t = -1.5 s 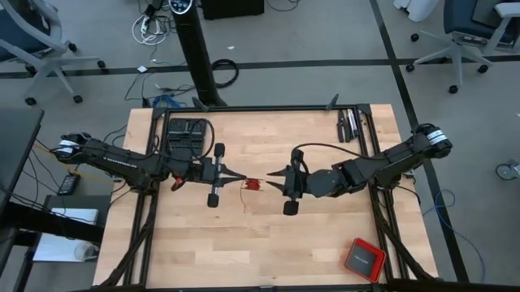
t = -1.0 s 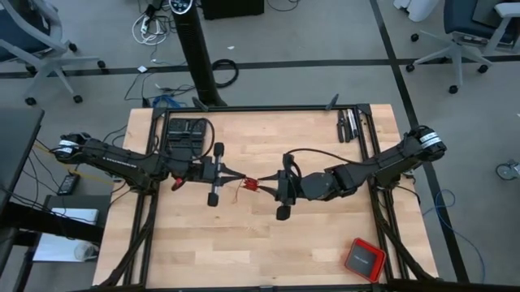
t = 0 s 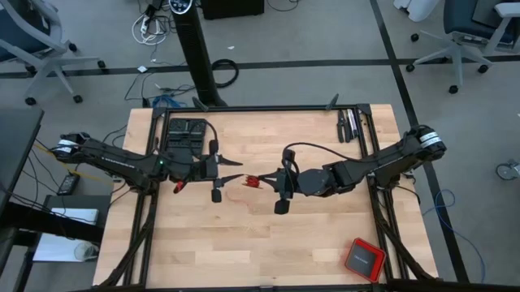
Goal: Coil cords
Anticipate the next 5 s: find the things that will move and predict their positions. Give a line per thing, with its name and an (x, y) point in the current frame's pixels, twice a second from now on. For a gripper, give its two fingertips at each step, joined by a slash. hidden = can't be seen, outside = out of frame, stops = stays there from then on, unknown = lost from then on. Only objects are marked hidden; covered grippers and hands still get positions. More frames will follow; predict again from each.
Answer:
red wire spool: (253, 182) (257, 176) (262, 170) (261, 169) (257, 171) (255, 179) (251, 180) (251, 173) (249, 160) stops
thin red wire: (236, 196) (244, 194) (253, 192) (257, 191) (258, 191) (257, 195) (253, 199) (254, 191) (252, 182) stops
robot's left gripper: (242, 164)/(243, 173) (233, 161)/(234, 171) (232, 159)/(233, 168) (234, 161)/(235, 171) (239, 159)/(241, 168) (243, 165)/(243, 175) (246, 166)/(246, 174) (245, 167)/(245, 167) (242, 157)/(242, 157) stops
robot's right gripper: (259, 177)/(259, 177) (263, 173)/(263, 173) (270, 166)/(270, 166) (269, 158)/(269, 158) (263, 168)/(263, 168) (261, 175)/(261, 175) (256, 175)/(256, 175) (259, 171)/(259, 168) (262, 176)/(263, 173) (257, 181)/(258, 178) (257, 181)/(258, 178)

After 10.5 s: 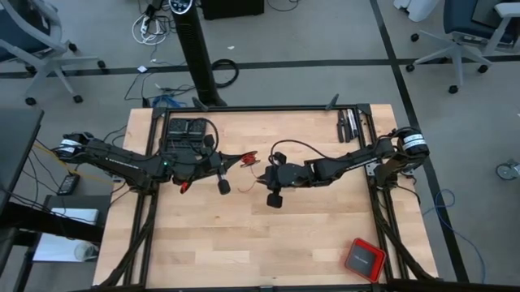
red wire spool: (249, 159) (249, 159) (249, 159) (248, 158) (247, 157) (248, 156) (247, 157) (245, 160) (244, 162) (238, 158) (233, 141)
thin red wire: (251, 181) (252, 181) (253, 180) (270, 158) (260, 181) (272, 191) (287, 163) (280, 166) (274, 169) (270, 168) (258, 181)
robot's left gripper: (242, 157)/(242, 157) (242, 157)/(242, 157) (242, 157)/(242, 157) (241, 156)/(241, 156) (240, 154)/(240, 154) (241, 154)/(241, 154) (240, 155)/(240, 155) (237, 155)/(237, 155) (243, 164)/(243, 164) (232, 156)/(232, 156) (223, 136)/(224, 136)
robot's right gripper: (258, 182)/(258, 179) (259, 180)/(259, 177) (261, 177)/(261, 177) (279, 162)/(279, 162) (273, 196)/(273, 196) (284, 189)/(284, 189) (310, 156)/(310, 156) (308, 145)/(308, 145) (290, 166)/(290, 166) (285, 175)/(285, 175) (275, 192)/(275, 192)

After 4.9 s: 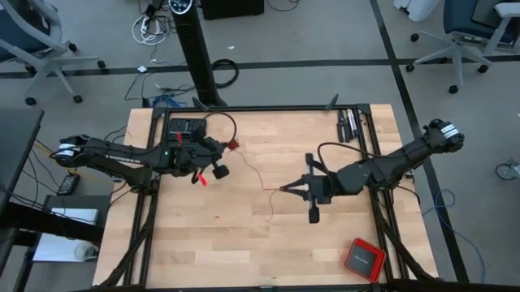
red wire spool: (233, 145) (232, 127) (246, 157) (252, 160) (251, 161) (255, 172) (258, 173) (259, 170) (263, 171) (265, 171) (258, 173)
thin red wire: (260, 183) (248, 174) (255, 193) (258, 197) stops
robot's left gripper: (227, 143)/(227, 143) (225, 129)/(225, 129) (246, 164)/(247, 164) (246, 152)/(246, 152) (244, 155)/(244, 156) (251, 169)/(251, 169) (253, 168)/(253, 168) (255, 165)/(255, 165) (250, 157)/(251, 163) (242, 160)/(242, 167) (245, 159)/(245, 166)
robot's right gripper: (280, 189)/(280, 189) (264, 203)/(264, 201) (287, 200)/(288, 196) (274, 171)/(275, 166) (267, 166)/(267, 162) (265, 171)/(265, 167) (266, 172)/(266, 169) (266, 169)/(266, 168) (269, 168)/(269, 168) (271, 163)/(271, 163) (264, 168)/(264, 168)

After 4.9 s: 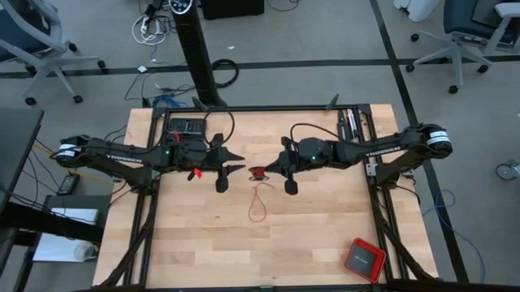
red wire spool: (258, 174) (256, 170) (253, 165) (251, 161) (251, 161) (252, 163) (249, 159) (250, 153) (249, 154) (246, 154) (241, 151)
thin red wire: (259, 200) (259, 198) (259, 197) (259, 195) (259, 195) (259, 196) (260, 194) (258, 193) (257, 193) (258, 190) (260, 189)
robot's left gripper: (244, 159)/(245, 165) (246, 160)/(246, 167) (247, 164)/(247, 164) (245, 158)/(245, 158) (245, 158)/(245, 158) (246, 160)/(246, 160) (244, 155)/(244, 155) (244, 149)/(244, 149) (245, 151)/(245, 151) (240, 151)/(240, 151) (233, 146)/(233, 146)
robot's right gripper: (265, 169)/(265, 169) (259, 167)/(259, 167) (256, 170)/(256, 167) (267, 168)/(267, 165) (262, 163)/(263, 160) (261, 162)/(261, 160) (262, 161)/(262, 161) (254, 172)/(254, 172) (244, 182)/(244, 182) (263, 158)/(263, 158) (272, 150)/(272, 150)

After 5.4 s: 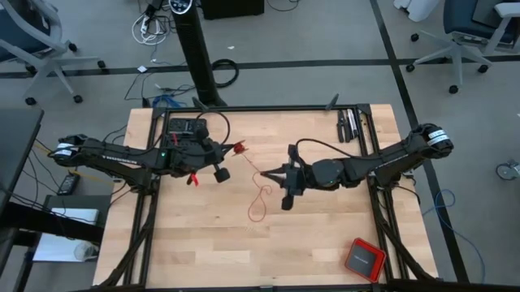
red wire spool: (239, 148) (242, 141) (244, 144) (243, 147) (239, 159) (235, 150) (234, 141) (238, 141) (243, 151) (244, 161) (242, 161)
thin red wire: (258, 192) (258, 196) (254, 194) (265, 187) (266, 183) (260, 189) (258, 200) (259, 206) (261, 207) (259, 211) (258, 211)
robot's left gripper: (233, 145)/(233, 145) (236, 140)/(236, 140) (237, 142)/(237, 142) (236, 145)/(236, 145) (234, 155)/(234, 155) (229, 147)/(229, 147) (228, 140)/(228, 140) (231, 138)/(231, 138) (236, 147)/(236, 147) (235, 156)/(235, 156) (236, 159)/(236, 159)
robot's right gripper: (261, 174)/(261, 174) (255, 189)/(255, 189) (250, 181)/(250, 181) (268, 162)/(268, 162) (279, 150)/(279, 150) (268, 173)/(268, 173) (256, 204)/(256, 204) (254, 196)/(254, 195) (283, 189)/(282, 186) (267, 169)/(268, 165) (257, 165)/(257, 161)

